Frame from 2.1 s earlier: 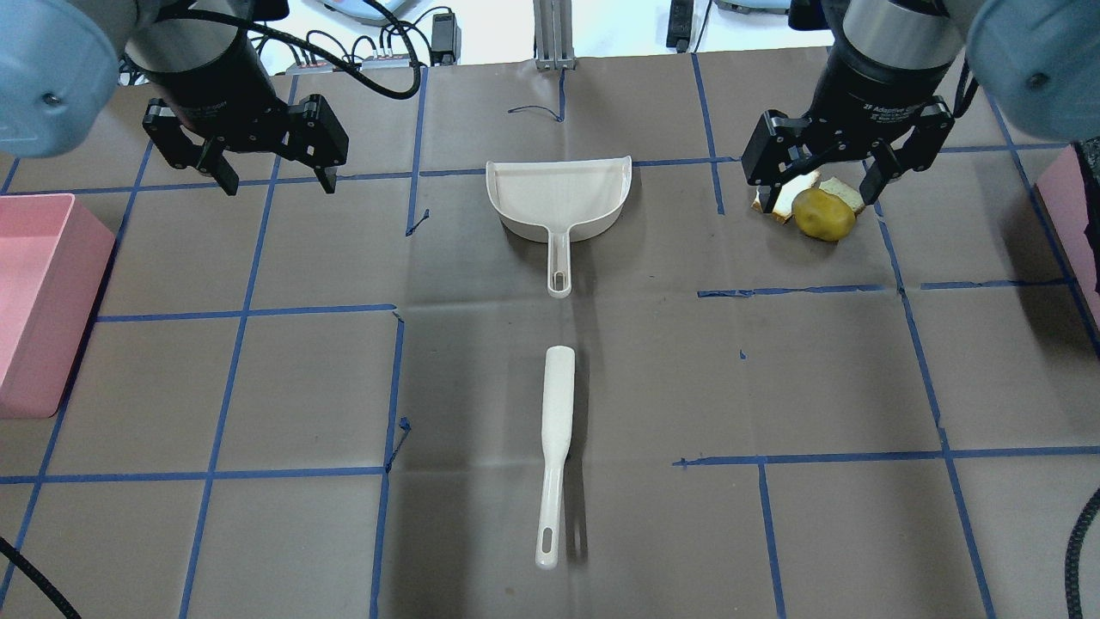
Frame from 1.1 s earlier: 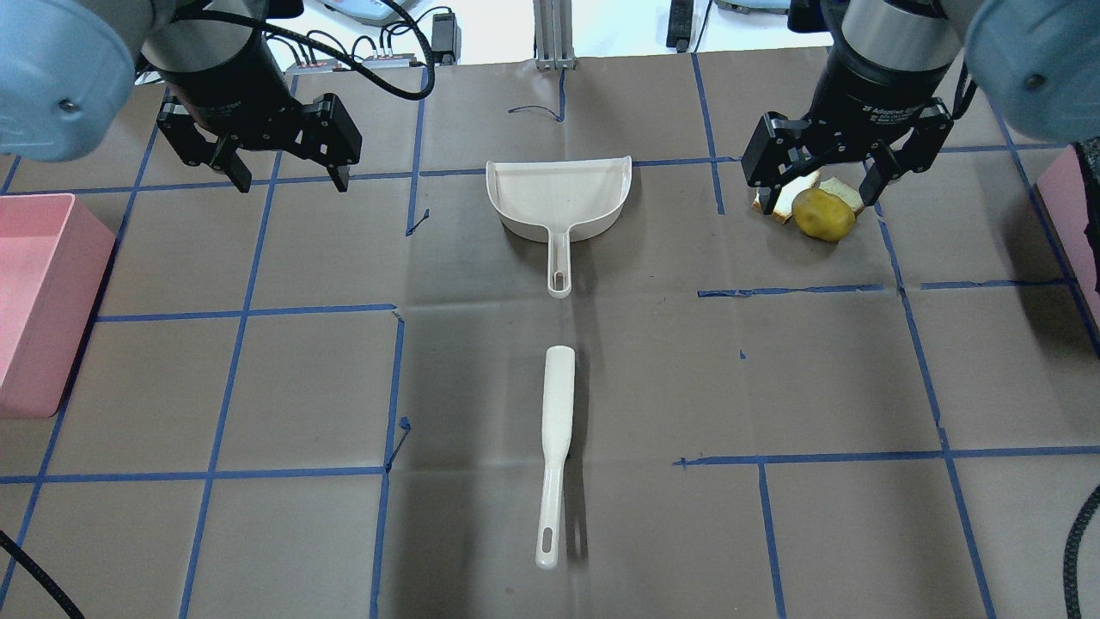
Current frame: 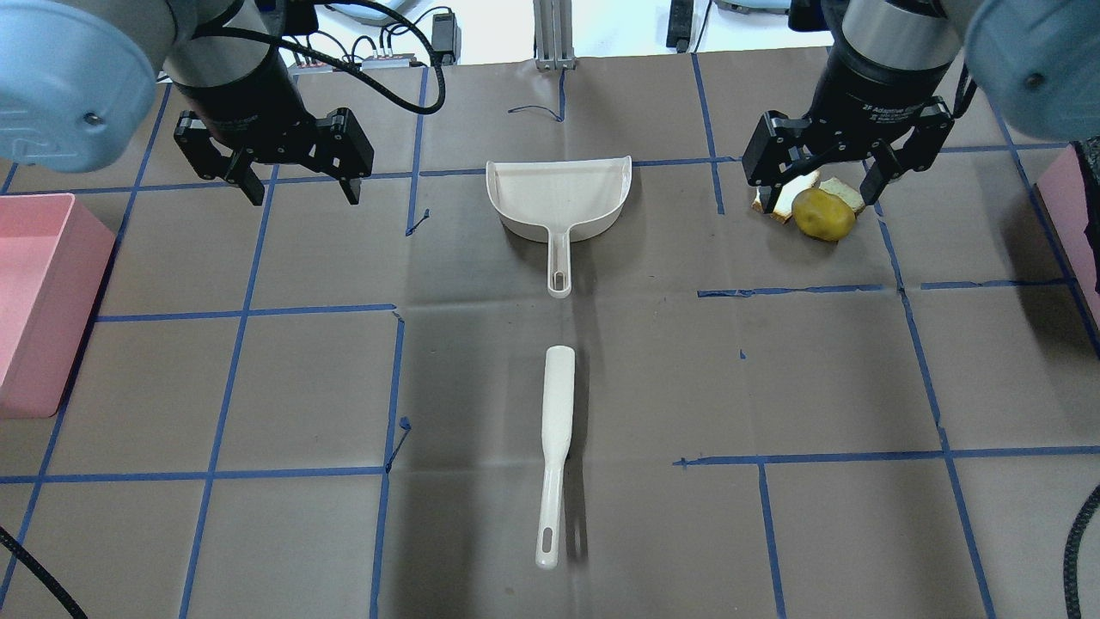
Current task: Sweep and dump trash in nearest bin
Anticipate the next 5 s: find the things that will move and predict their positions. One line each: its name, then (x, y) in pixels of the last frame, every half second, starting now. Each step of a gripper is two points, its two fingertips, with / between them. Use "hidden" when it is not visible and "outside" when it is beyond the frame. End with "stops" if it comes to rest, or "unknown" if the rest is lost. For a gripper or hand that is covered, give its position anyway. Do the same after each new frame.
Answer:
white hand brush: (555, 452) (555, 452) (555, 452) (555, 452) (555, 452) (555, 452) (555, 452) (555, 452) (555, 452) (550, 444) (525, 407)
robot's left gripper: (265, 200)/(353, 199) (277, 206)/(365, 205) (343, 253)/(430, 248) (383, 337)/(464, 331) (421, 371)/(497, 363) (481, 408)/(554, 405) (507, 465)/(577, 463) (519, 489)/(590, 489) (515, 517)/(584, 520) (542, 528)/(578, 529) (535, 486)/(557, 485)
robot's right gripper: (767, 208)/(859, 201) (743, 173)/(833, 168) (633, 165)/(714, 159) (619, 171)/(695, 164) (666, 154)/(743, 149) (669, 152)/(746, 146) stops

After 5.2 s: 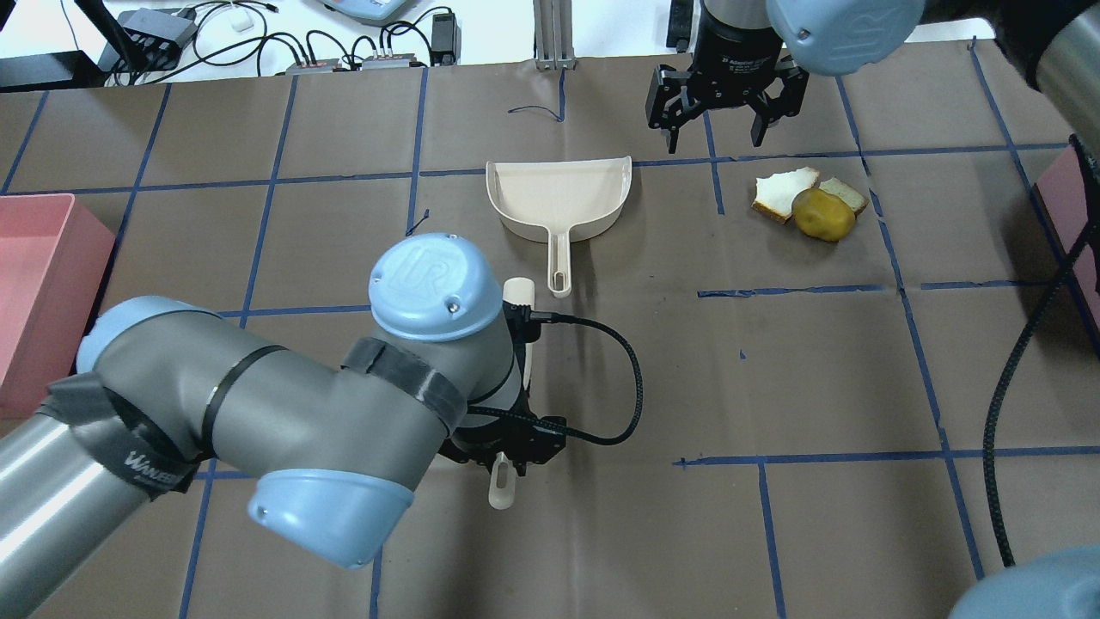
white hand brush: (512, 389) (417, 338) (364, 278) (353, 270) (341, 261) stops
robot's left gripper: (498, 468)/(521, 468) (399, 422)/(423, 421) (349, 364)/(373, 363) (324, 334)/(348, 333) (316, 325)/(340, 324) (324, 336)/(347, 334) stops
robot's right gripper: (672, 149)/(750, 144) (652, 153)/(730, 147) (595, 186)/(669, 176) (546, 216)/(611, 207) (518, 238)/(581, 229) (526, 241)/(588, 238) (526, 257)/(588, 255) (525, 258)/(586, 256) (529, 258)/(584, 256) (541, 260)/(579, 258) (550, 259)/(571, 258)

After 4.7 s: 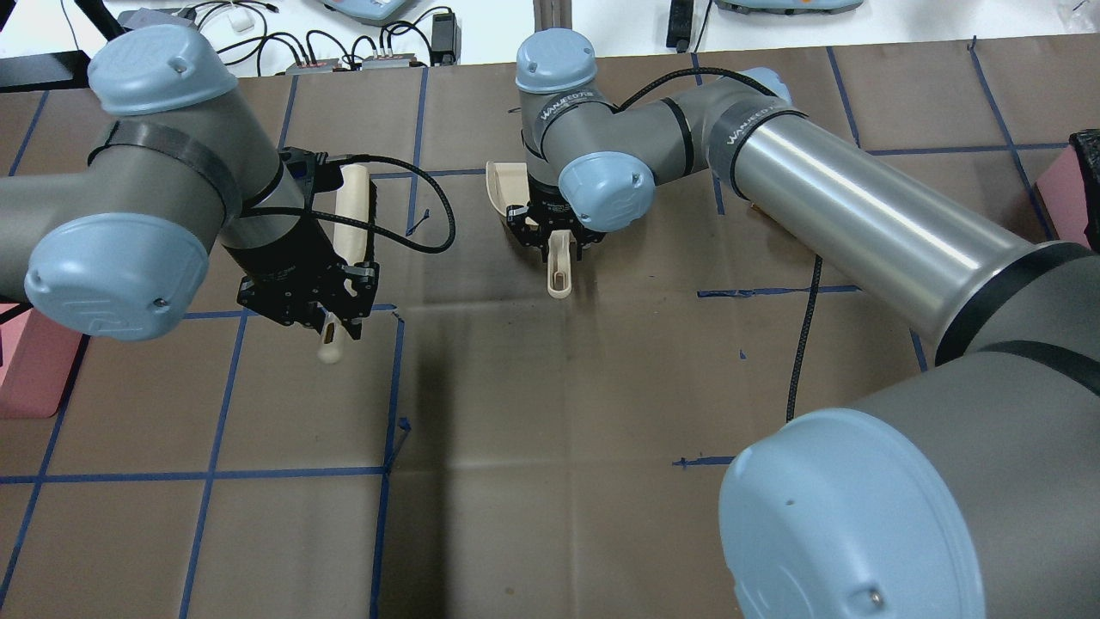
white hand brush: (347, 258) (347, 256) (349, 252) (352, 247) (354, 242) (363, 236) (406, 210) (471, 174) (535, 152) (583, 140) (607, 139)
white dustpan: (559, 212) (557, 208) (580, 195) (608, 180) (638, 165) (752, 164) (860, 168) (926, 169) (973, 184) (996, 198) (995, 203)
robot's left gripper: (334, 336)/(357, 334) (333, 335)/(356, 332) (337, 323)/(359, 320) (339, 319)/(361, 315) (346, 319)/(369, 315) (350, 317)/(373, 314) (396, 290)/(418, 287) (462, 252)/(483, 250) (527, 219)/(548, 218) (587, 219)/(607, 219) (608, 216)/(628, 216)
robot's right gripper: (543, 259)/(578, 258) (549, 257)/(571, 256) (552, 234)/(574, 233) (581, 215)/(604, 212) (674, 211)/(697, 205) (813, 216)/(832, 207) (940, 219)/(954, 206) (1042, 210)/(1048, 192) (1097, 206)/(1096, 186) outside outside

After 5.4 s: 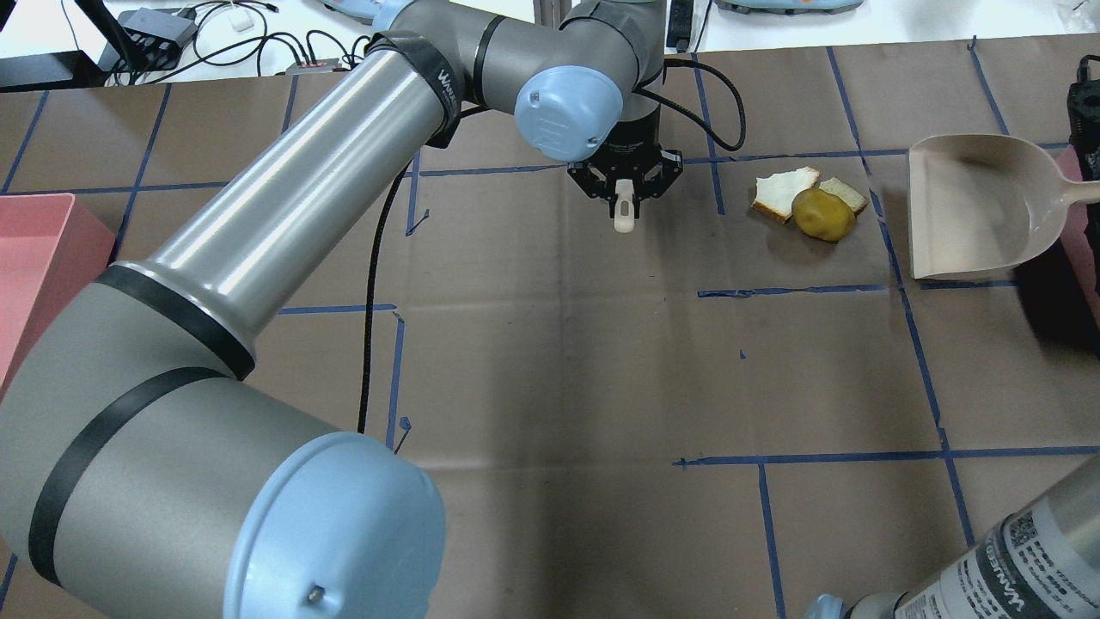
white hand brush: (626, 138) (629, 141) (654, 146) (687, 156) (723, 164) (754, 175) (767, 183) (786, 192) (810, 201) (848, 211) (875, 221)
white dustpan: (993, 206) (975, 208) (957, 208) (950, 212) (949, 212) (943, 213) stops
robot's left gripper: (614, 213)/(633, 213) (617, 214)/(636, 214) (634, 220)/(653, 221) (656, 229)/(674, 232) (686, 233)/(704, 237) (712, 246)/(730, 250) (726, 254)/(744, 259) (746, 267)/(764, 271) (775, 260)/(793, 263) (806, 271)/(825, 275) (841, 289)/(861, 293)
robot's right gripper: outside (1080, 212)/(1076, 193) (1056, 209)/(1052, 191) (1051, 211)/(1046, 193) (1050, 209)/(1044, 192) (1043, 211)/(1038, 193) (1034, 211)/(1028, 194) stops

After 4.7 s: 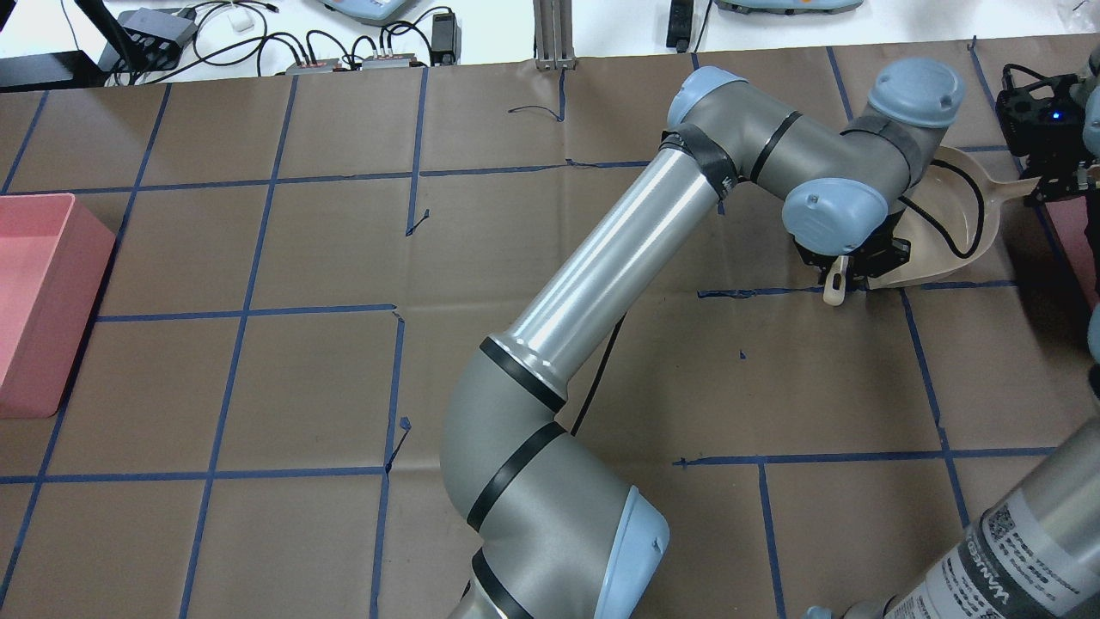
white hand brush: (861, 215) (881, 224) (886, 223) (875, 219) (851, 225) (827, 243) (812, 265) (817, 278) (842, 271) (880, 259) (902, 244)
robot's left gripper: (820, 279)/(839, 283) (850, 292)/(870, 295) (859, 282)/(881, 285) (840, 297)/(862, 299) (819, 302)/(841, 302) (806, 320)/(827, 318) (816, 338)/(837, 335) (827, 346)/(847, 342) (863, 336)/(883, 330) (907, 321)/(927, 313) (939, 302)/(962, 293)

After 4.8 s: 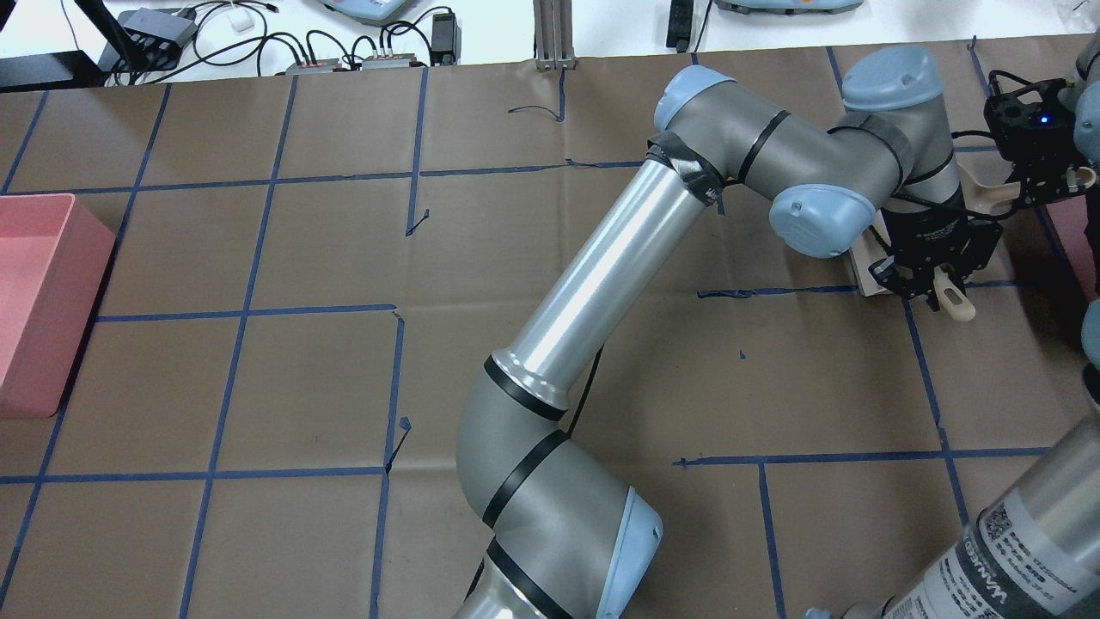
white hand brush: (901, 246) (900, 241) (869, 232) (814, 198) (757, 164) (723, 140) (703, 132) (686, 110) (669, 76) (642, 72) (572, 123)
white dustpan: (921, 218) (921, 218) (919, 218) (913, 214) (915, 189) (932, 177) (952, 164) (970, 148) (1016, 146) (1073, 157) (1092, 127)
yellow-brown potato: hidden hidden hidden (885, 256) (884, 232) (903, 220) (924, 207) (947, 191) (1012, 192) (1087, 205) hidden
white bread slice: hidden hidden hidden hidden (866, 153) (882, 146) (898, 131) (916, 113) (969, 109) (1047, 118) hidden
small pale food chunk: hidden hidden hidden hidden hidden (864, 156) (880, 143) (897, 127) (951, 123) (1027, 131) hidden
robot's left gripper: (931, 307)/(953, 298) (928, 303)/(950, 295) (880, 299)/(903, 293) (826, 271)/(849, 267) (762, 237)/(785, 234) (720, 215)/(744, 213) (690, 211)/(714, 209) (660, 186)/(685, 186) (647, 158)/(671, 158) (622, 159)/(645, 159) (566, 203)/(588, 202)
robot's right gripper: (1018, 210)/(1011, 192) (1017, 209)/(1009, 191) (1013, 209)/(1006, 192) (1007, 206)/(1000, 189) (1006, 185)/(999, 167) (1029, 179)/(1023, 161) (1047, 167)/(1040, 148) (1075, 144)/(1066, 126) outside outside outside

